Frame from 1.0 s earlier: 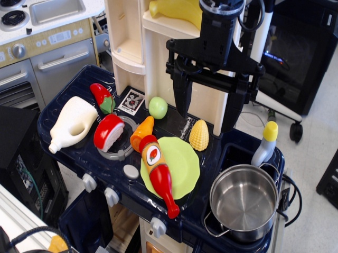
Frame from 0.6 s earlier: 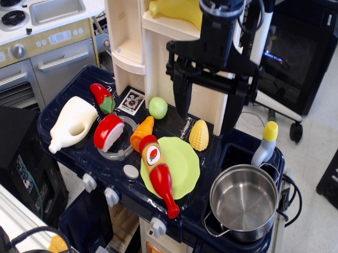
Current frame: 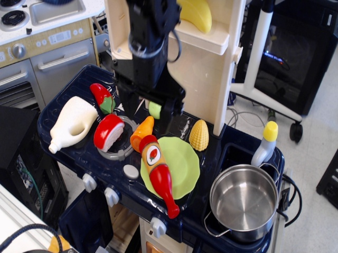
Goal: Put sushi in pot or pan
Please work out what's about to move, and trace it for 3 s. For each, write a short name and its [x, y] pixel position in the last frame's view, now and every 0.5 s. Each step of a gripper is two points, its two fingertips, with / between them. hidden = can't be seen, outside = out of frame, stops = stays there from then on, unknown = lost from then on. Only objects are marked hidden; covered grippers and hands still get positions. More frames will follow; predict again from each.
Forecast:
red and white sushi: [109, 133] [109, 133] [109, 133] [111, 126] [116, 114] [182, 109] [251, 120]
black robot gripper: [130, 118]/[163, 133] [111, 117]/[141, 134] [98, 122]/[124, 138] [99, 122]/[123, 137] [105, 113]/[127, 124] [167, 116]/[194, 125] [232, 130]/[265, 135]

